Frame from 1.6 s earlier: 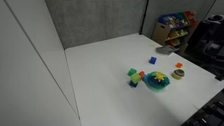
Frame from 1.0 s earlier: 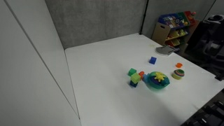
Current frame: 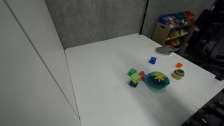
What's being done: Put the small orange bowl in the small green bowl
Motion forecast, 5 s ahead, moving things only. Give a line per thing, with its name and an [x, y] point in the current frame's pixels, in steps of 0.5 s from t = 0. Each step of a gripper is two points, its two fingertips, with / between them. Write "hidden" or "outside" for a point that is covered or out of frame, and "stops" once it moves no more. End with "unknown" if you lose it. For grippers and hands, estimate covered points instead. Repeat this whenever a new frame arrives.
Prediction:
gripper: [212, 37]/[196, 37] [205, 38]/[190, 38] [199, 42]/[186, 42] [197, 43]/[184, 43] [197, 43]/[184, 43] [196, 44]/[184, 44] [193, 51]/[182, 50] [189, 58]/[179, 56] [187, 62]/[177, 61] [185, 65]/[175, 64] [182, 65]/[177, 64]

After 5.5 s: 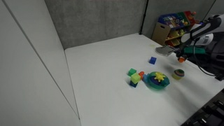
small orange bowl: [181, 59] [183, 61] [182, 65] [182, 68] [183, 69] [183, 70] [181, 70] stops
gripper: [184, 61]/[179, 60] [187, 62]/[181, 61] [186, 66]/[180, 66] [185, 69]/[179, 68] [186, 69]/[180, 69] [186, 70]/[180, 70] [189, 69]/[178, 69] [186, 67]/[175, 67] [184, 66]/[174, 66] [184, 67]/[174, 67] [183, 68]/[173, 68]

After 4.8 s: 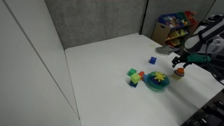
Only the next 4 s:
gripper: [184, 68]/[174, 67] [182, 68]/[172, 68] [182, 69]/[172, 68] [183, 70]/[173, 69] [184, 70]/[174, 69] [184, 62]/[174, 63] [192, 55]/[180, 57] [208, 47]/[194, 50] outside/[216, 37]

